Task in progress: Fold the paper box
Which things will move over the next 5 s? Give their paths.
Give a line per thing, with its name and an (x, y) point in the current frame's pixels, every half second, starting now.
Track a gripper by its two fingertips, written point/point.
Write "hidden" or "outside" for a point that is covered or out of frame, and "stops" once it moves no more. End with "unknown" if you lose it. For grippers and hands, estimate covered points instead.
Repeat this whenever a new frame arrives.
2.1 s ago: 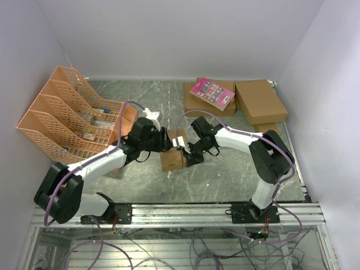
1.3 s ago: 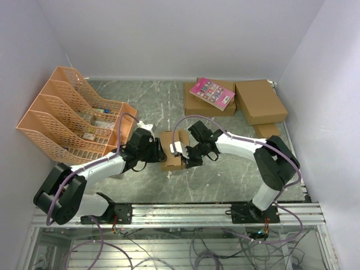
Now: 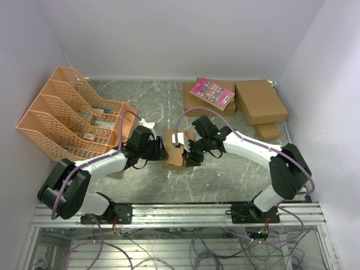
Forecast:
small brown cardboard box: (178, 150) (178, 150) (178, 150) (181, 151) (185, 155) (187, 155) (188, 156) (190, 156) (191, 157) stops
robot's left gripper: (161, 155)/(168, 155) (157, 145)/(168, 146) (161, 141)/(171, 142) (170, 137)/(178, 140) (181, 138)/(187, 143) (167, 118)/(177, 122) (156, 164)/(156, 164) (160, 172)/(160, 172) (167, 158)/(167, 158) (180, 137)/(180, 137) (163, 142)/(167, 142)
robot's right gripper: (185, 166)/(185, 159) (203, 149)/(203, 149) (202, 144)/(203, 143) (202, 136)/(208, 130) (206, 141)/(211, 137) (206, 127)/(210, 118) (197, 128)/(199, 126) (198, 137)/(199, 137) (208, 147)/(208, 146) (213, 163)/(213, 162) (214, 165)/(214, 153)

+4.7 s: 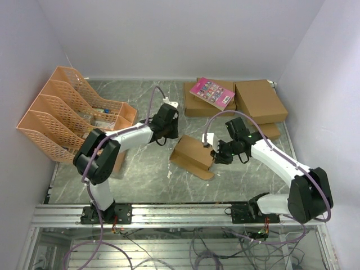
robot's left gripper: (176, 134)/(177, 134) (157, 161)/(165, 159) (166, 167)/(174, 160) (175, 159)/(181, 151) (177, 158)/(182, 151) (178, 156)/(182, 151) stops
robot's right gripper: (215, 162)/(215, 159) (207, 156)/(209, 143) (199, 138)/(206, 132) (199, 141)/(203, 137) (199, 144)/(202, 141) (198, 145)/(202, 142) (211, 148)/(210, 134) (222, 184)/(214, 175) (215, 179)/(210, 174) (212, 176)/(211, 174) (210, 175)/(210, 174)

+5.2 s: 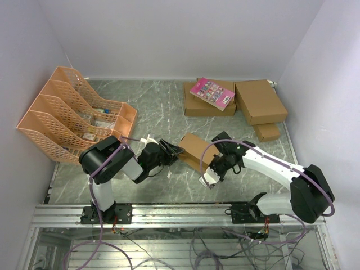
robot's right gripper: (209, 171)/(208, 171) (209, 171)/(208, 170) (210, 170)/(209, 169) (209, 172)/(208, 171) (207, 173)/(207, 173) (206, 174)/(205, 174) (207, 172)/(206, 172) (209, 170)/(208, 169) (207, 169)/(199, 161) (202, 172)/(206, 152) (201, 174)/(206, 154)

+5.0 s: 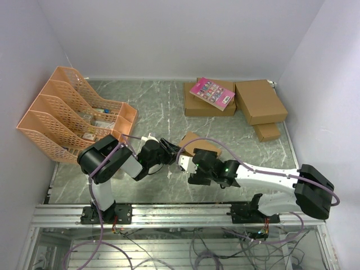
robot's left gripper: (181, 155)/(184, 150) (181, 155)/(184, 150) (180, 155)/(184, 150) (181, 154)/(185, 149) (181, 154)/(185, 148) (181, 153)/(185, 148) (181, 151)/(185, 147) (179, 152)/(185, 147) (174, 165)/(185, 156) (200, 172)/(210, 163) (200, 171)/(208, 164)
robot's right gripper: (201, 174)/(205, 154) (202, 172)/(207, 153) (203, 169)/(207, 153) (204, 137)/(216, 122) (202, 139)/(209, 134) (201, 143)/(206, 140) (200, 144)/(205, 141) stops

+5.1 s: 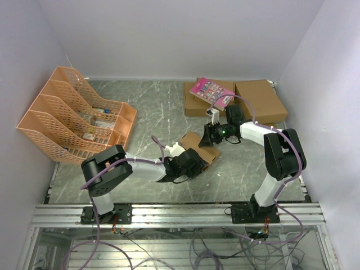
robot's left gripper: (201, 171)/(208, 164) (207, 165)/(208, 164) (195, 168)/(206, 162) (165, 155)/(177, 146) (174, 149)/(181, 142) (177, 145)/(181, 142) (180, 142)/(180, 142) (177, 155)/(185, 149) (184, 163)/(193, 159) (184, 163)/(194, 159) (191, 159)/(200, 153)
robot's right gripper: (199, 146)/(203, 143) (199, 145)/(203, 142) (199, 144)/(205, 140) (199, 143)/(204, 139) (199, 143)/(204, 140) (199, 143)/(204, 140) (199, 144)/(204, 140) (200, 139)/(206, 135) (210, 146)/(214, 144) (212, 149)/(214, 149) (214, 149)/(215, 149)

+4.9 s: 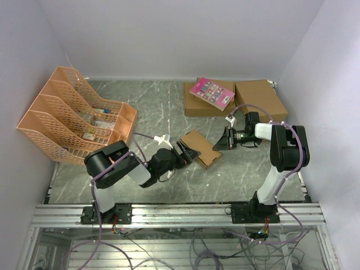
small brown cardboard box: (201, 149) (201, 149) (201, 148) (196, 140) (182, 128) (169, 142) (175, 149) (177, 151) stops
robot's left gripper: (191, 158)/(200, 153) (192, 158)/(200, 151) (194, 154)/(200, 149) (193, 152)/(198, 148) (174, 129)/(185, 128) (164, 134)/(172, 139) (172, 143)/(182, 156) (181, 155)/(191, 170) (161, 138)/(167, 139) (156, 156)/(156, 155) (164, 157)/(164, 157)
robot's right gripper: (213, 149)/(215, 149) (214, 149)/(215, 149) (214, 148)/(215, 149) (221, 143)/(225, 144) (231, 131)/(235, 129) (234, 130)/(238, 128) (237, 131)/(241, 129) (238, 132)/(242, 130) (228, 144)/(228, 143) (195, 175)/(194, 174) (182, 168)/(182, 167)

